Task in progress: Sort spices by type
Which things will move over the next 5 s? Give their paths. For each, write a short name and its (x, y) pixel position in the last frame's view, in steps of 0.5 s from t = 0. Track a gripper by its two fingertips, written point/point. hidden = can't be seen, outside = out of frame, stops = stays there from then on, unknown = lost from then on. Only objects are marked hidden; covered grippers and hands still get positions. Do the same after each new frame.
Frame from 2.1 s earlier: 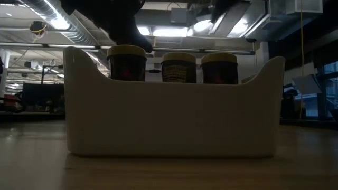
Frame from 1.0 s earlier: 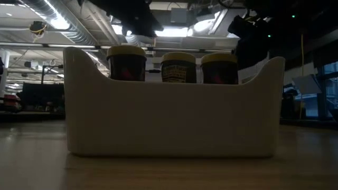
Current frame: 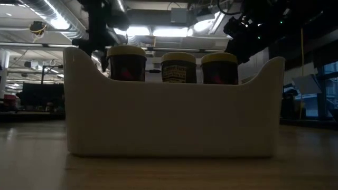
green-lidded spice jar: hidden hidden hidden hidden hidden hidden hidden (105, 74) (99, 68) (93, 63) (79, 55)
robot's left gripper: (90, 66)/(103, 71) (76, 80)/(88, 87) (69, 88)/(81, 97) (75, 97)/(86, 103) (81, 98)/(92, 104) (83, 100)/(91, 104) (90, 99)/(95, 103) (102, 86)/(107, 88) (98, 77)/(101, 77) (84, 71)/(85, 68) (80, 75)/(79, 72)

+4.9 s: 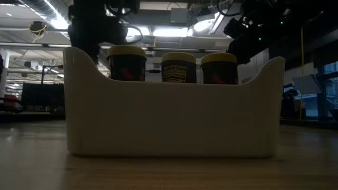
green-lidded spice jar: (87, 58) (45, 41) (11, 27) hidden hidden hidden hidden hidden hidden hidden hidden
robot's left gripper: (83, 76)/(82, 73) (64, 54)/(60, 47) outside outside outside outside outside outside (28, 24)/(35, 2) (97, 33)/(105, 26) (137, 53)/(143, 50)
robot's right gripper: (211, 64)/(211, 66) (211, 63)/(211, 66) (211, 63)/(211, 65) (208, 59)/(208, 61) (206, 55)/(207, 57) (206, 56)/(207, 58) (206, 56)/(207, 57) (206, 56)/(207, 57) (206, 56)/(207, 57) (206, 56)/(207, 58) (204, 51)/(209, 53)

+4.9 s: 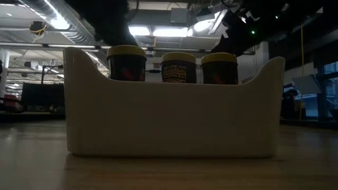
green-lidded spice jar: hidden hidden hidden hidden hidden hidden hidden (187, 70) (176, 52) (170, 42) (164, 39)
robot's left gripper: (130, 50)/(137, 48) (142, 53)/(148, 49) (141, 56)/(146, 54) (141, 57)/(146, 56) (141, 57)/(146, 56) (141, 57)/(146, 56) (141, 57)/(146, 56) (145, 55)/(147, 53) (147, 47)/(147, 39) (156, 38)/(155, 27) (161, 36)/(161, 24)
robot's right gripper: (204, 53)/(209, 56) (201, 43)/(210, 46) (190, 70)/(200, 71) (189, 90)/(199, 90) (188, 95)/(198, 95) (190, 95)/(196, 95) (188, 84)/(194, 84) (181, 53)/(185, 55) (173, 28)/(174, 33) (166, 13)/(167, 21) (162, 12)/(162, 21)

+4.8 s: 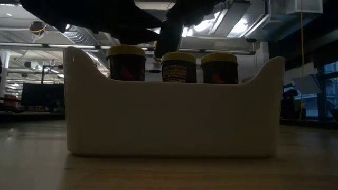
green-lidded spice jar: (168, 40) (159, 37) (156, 40) (154, 41) (147, 39) hidden hidden (26, 38) (23, 50) (21, 65) (20, 77)
robot's left gripper: (160, 36)/(161, 25) (162, 39)/(161, 27) (162, 38)/(162, 27) (162, 39)/(161, 30) (153, 37)/(153, 29) (128, 3)/outside outside outside (44, 54)/(34, 31) (53, 52)/(44, 40) (57, 75)/(53, 66)
robot's right gripper: (166, 10)/(166, 19) (156, 7)/(156, 17) (151, 8)/(152, 18) (149, 9)/(150, 19) outside/(171, 13) (211, 13)/(204, 27) (209, 15)/(201, 28) (203, 21)/(195, 34) (194, 7)/(189, 23) stops

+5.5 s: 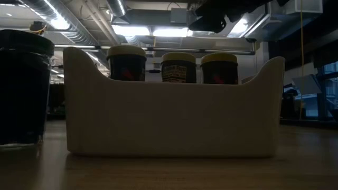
green-lidded spice jar: (20, 88) (15, 87) (12, 86) (12, 86) (13, 86) (15, 86) (17, 86) hidden hidden hidden hidden
robot's left gripper: (53, 89)/(43, 79) (48, 37)/outside (50, 45)/(18, 9) (43, 58)/(11, 21) (45, 71)/(12, 39) (43, 78)/(9, 57) (45, 74)/(23, 58) outside outside outside outside

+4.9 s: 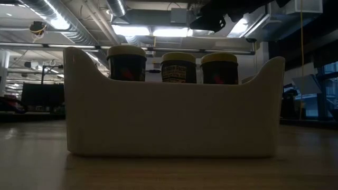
robot's left gripper: outside outside outside outside outside outside outside outside (90, 20)/(99, 17) (119, 34)/(125, 37) (133, 46)/(137, 47)
robot's right gripper: (199, 5)/(189, 21) (198, 3)/(189, 19) (198, 3)/(189, 19) (198, 3)/(189, 19) (198, 3)/(189, 20) (199, 5)/(189, 21) (199, 5)/(189, 21) (199, 5)/(190, 23) (200, 16)/(193, 30) (193, 36)/(194, 38) (190, 65)/(195, 64)

